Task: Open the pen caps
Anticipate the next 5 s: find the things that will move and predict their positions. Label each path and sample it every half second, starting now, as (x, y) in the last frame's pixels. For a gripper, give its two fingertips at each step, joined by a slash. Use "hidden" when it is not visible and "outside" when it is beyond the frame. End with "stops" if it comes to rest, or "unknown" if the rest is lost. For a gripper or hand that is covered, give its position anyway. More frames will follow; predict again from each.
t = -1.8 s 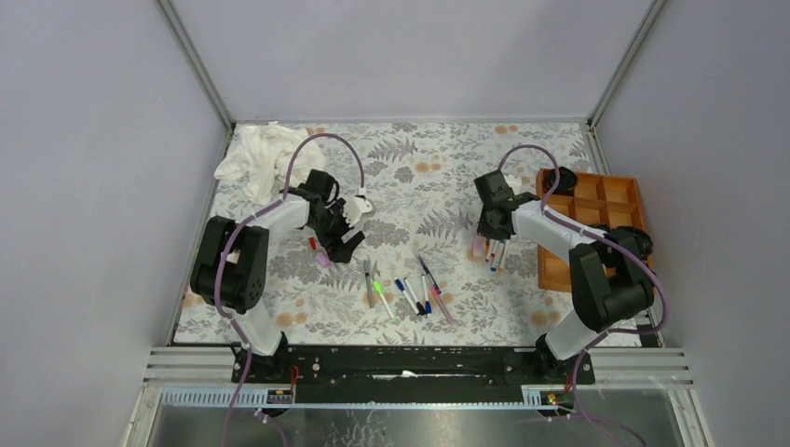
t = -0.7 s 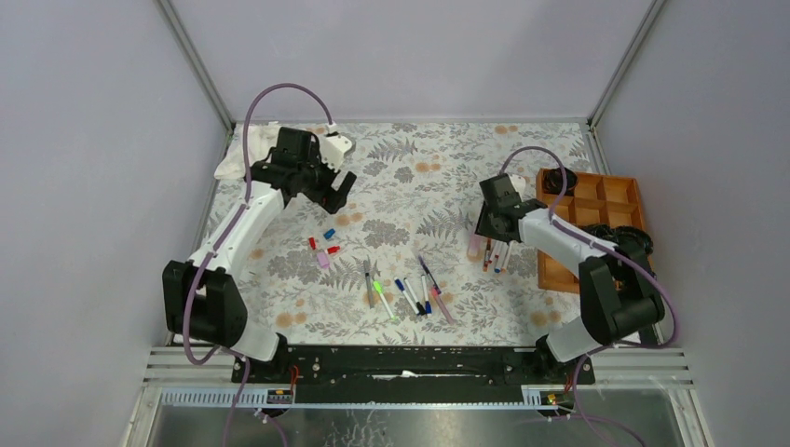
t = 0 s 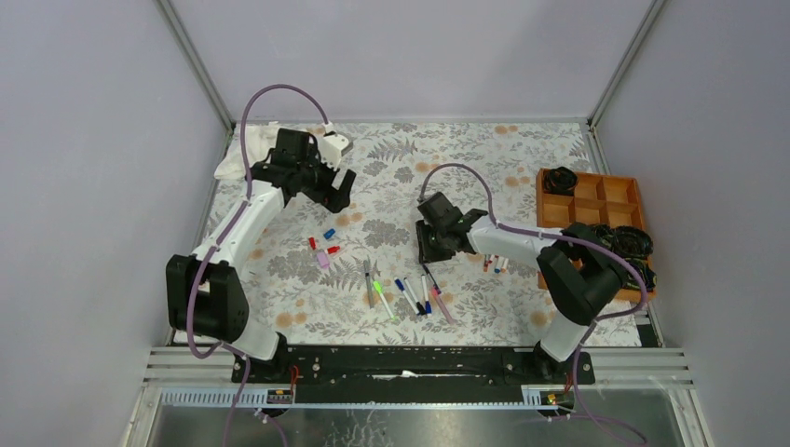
thin dark pen: (428, 274) (428, 274) (426, 267) (392, 272) (386, 279) (392, 273) (394, 270) (409, 278) (436, 269) (475, 255) (480, 250)
robot's left gripper: (323, 184)/(348, 201) (327, 189)/(351, 207) (332, 207)/(351, 228) (354, 238)/(356, 265) (367, 254)/(363, 277) (364, 271)/(363, 274) (363, 270)/(362, 273) (341, 249)/(340, 252) (341, 245)/(341, 248) (341, 238)/(345, 248) (337, 193)/(351, 220)
robot's right gripper: (420, 260)/(428, 259) (423, 262)/(425, 262) (421, 254)/(421, 254) (382, 266)/(382, 266) (374, 271)/(374, 271) (370, 266)/(373, 267) (373, 274)/(373, 274) (394, 284)/(394, 284) (430, 250)/(430, 250) (484, 233)/(484, 233) (485, 236)/(490, 237)

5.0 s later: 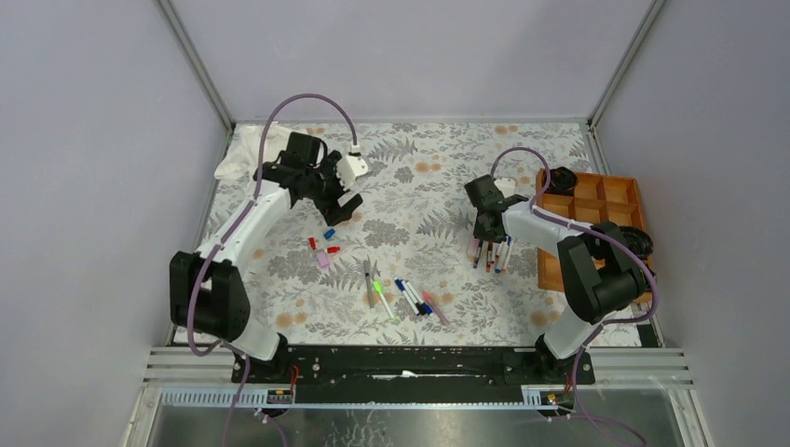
pink pen: (436, 307) (436, 307) (436, 307) (434, 305) (433, 297) (426, 280) (403, 252) (384, 266) (388, 270) stops
robot's left gripper: (336, 188)/(350, 216) (314, 180)/(336, 206) (323, 197)/(343, 222) (325, 202)/(344, 227) (325, 204)/(344, 229) (332, 213)/(347, 239) (354, 224)/(358, 257) (368, 243)/(366, 275) (372, 259)/(371, 267) (369, 267)/(369, 267) (366, 265)/(366, 265)
robot's right gripper: (485, 236)/(490, 237) (466, 226)/(479, 228) (430, 292)/(436, 289) (433, 307)/(440, 304) (434, 303)/(439, 301) (434, 277)/(434, 277) (397, 258)/(397, 258) (380, 264)/(380, 264) (379, 266)/(379, 266) stops

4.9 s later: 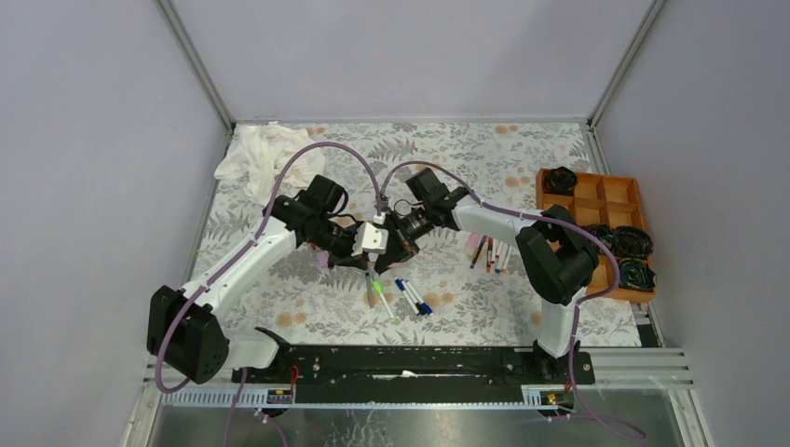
pink pen: (390, 265) (396, 264) (434, 248) (480, 246) (484, 248) (484, 249) hidden (484, 249) hidden hidden hidden
white marker with blue cap: (417, 296) (417, 296) (417, 296) (417, 296) (417, 296) (417, 296) (417, 296) (418, 296) (423, 291) (428, 287) (419, 265)
robot's left gripper: (368, 266)/(368, 266) (340, 248)/(340, 248) (336, 250)/(336, 250) (343, 243)/(346, 254) (347, 199)/(359, 226) (338, 193)/(354, 219) (331, 191)/(350, 217) (333, 196)/(351, 222) (333, 198)/(351, 223) (334, 198)/(352, 224) (342, 202)/(359, 226)
robot's right gripper: (376, 271)/(377, 271) (389, 272)/(389, 273) (422, 258)/(422, 258) (477, 243)/(477, 243) (486, 241)/(488, 242) (483, 241)/(492, 243) (427, 260)/(438, 258) (415, 292)/(418, 290) (417, 291)/(420, 289) (420, 282)/(423, 281) (415, 242)/(415, 242)

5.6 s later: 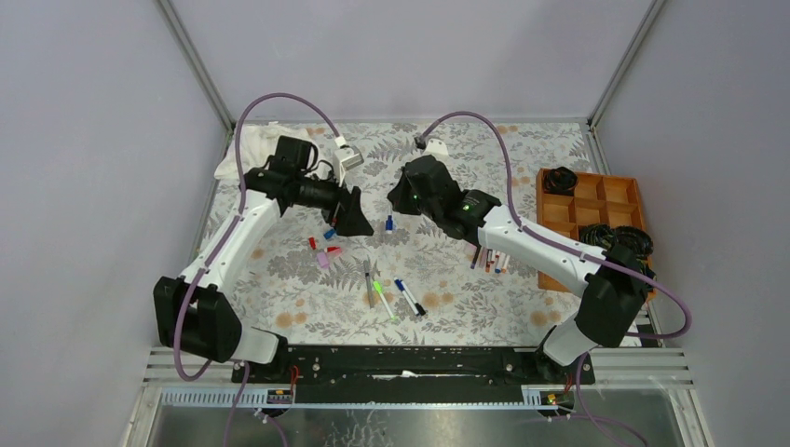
white marker with blue cap: (390, 217) (380, 211) (381, 211) (382, 229) (383, 247) (385, 253) (386, 253) hidden hidden (494, 251) (494, 251)
robot's left gripper: (362, 212)/(375, 231) (375, 224)/(384, 236) (378, 228)/(378, 228) (367, 246)/(367, 246) (363, 259)/(363, 259) (362, 263)/(362, 263) (360, 263)/(360, 263) (327, 251)/(327, 251) (335, 246)/(336, 250) (337, 207)/(344, 221) (308, 170)/(332, 194)
robot's right gripper: (391, 195)/(391, 195) (383, 192)/(383, 192) (385, 200)/(385, 200) (396, 191)/(409, 196) (375, 246)/(385, 250) (367, 263)/(373, 266) (373, 271)/(374, 271) (402, 277)/(403, 277) (457, 252)/(458, 252) (493, 243)/(495, 244) (491, 241)/(502, 245)

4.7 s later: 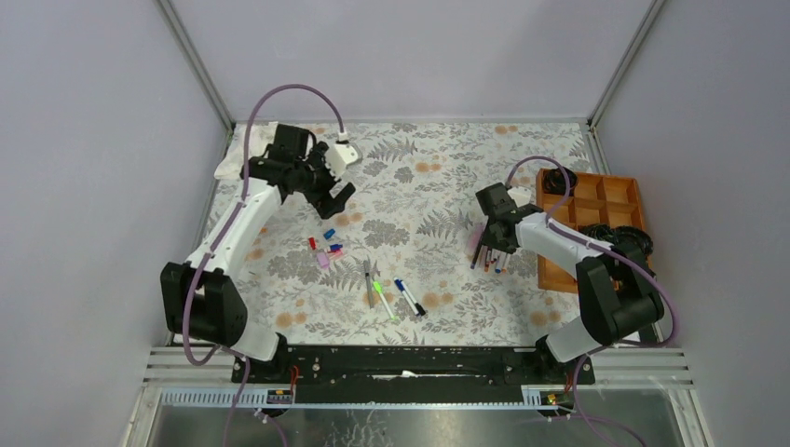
white marker with black cap: (413, 298) (413, 298) (413, 298) (413, 298) (413, 298) (413, 269) (399, 237) (378, 213) (374, 209) (375, 221) (376, 232)
robot's left gripper: (326, 181)/(343, 208) (306, 172)/(330, 195) (311, 180)/(335, 202) (314, 182)/(337, 205) (314, 183)/(336, 206) (319, 188)/(340, 211) (339, 204)/(355, 223) (365, 214)/(376, 233) (373, 220)/(379, 227) (372, 225)/(372, 225) (360, 244)/(360, 244)
robot's right gripper: (492, 243)/(502, 246) (472, 239)/(485, 241) (405, 283)/(409, 282) (407, 288)/(411, 286) (410, 293)/(414, 291) (422, 271)/(422, 271) (394, 206)/(394, 206) (379, 197)/(379, 197) (377, 194)/(377, 194) (375, 200)/(383, 202) (383, 208)/(397, 213)

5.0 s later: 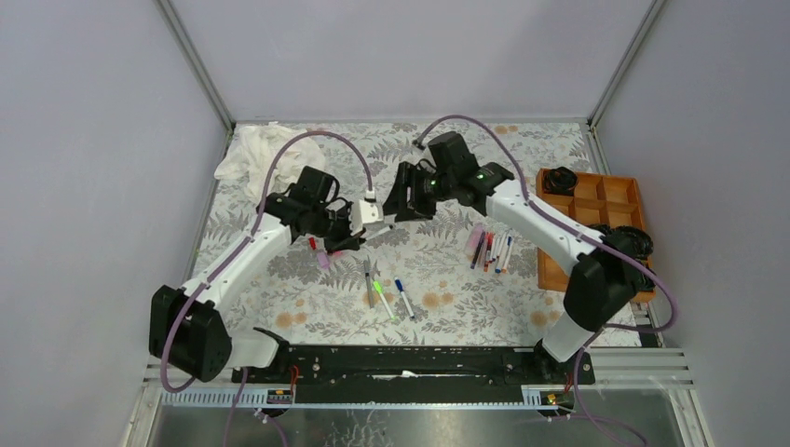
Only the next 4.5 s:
white marker with black cap: (377, 233) (380, 250) (387, 253) (389, 251) hidden hidden (500, 254) stops
robot's left gripper: (360, 246)/(360, 246) (360, 255)/(360, 255) (360, 256)/(360, 256) (357, 252)/(357, 252) (327, 247)/(327, 247) (329, 252)/(330, 254) (334, 213)/(347, 241) (307, 192)/(329, 216) (300, 191)/(324, 213) (308, 199)/(329, 222)
robot's right gripper: (380, 214)/(395, 219) (373, 245)/(385, 251) (369, 261)/(373, 263) (375, 261)/(376, 261) (418, 270)/(418, 271) (485, 253)/(486, 254) (498, 246)/(500, 247) (490, 242)/(504, 246) (402, 264)/(412, 261) (395, 295)/(404, 290)

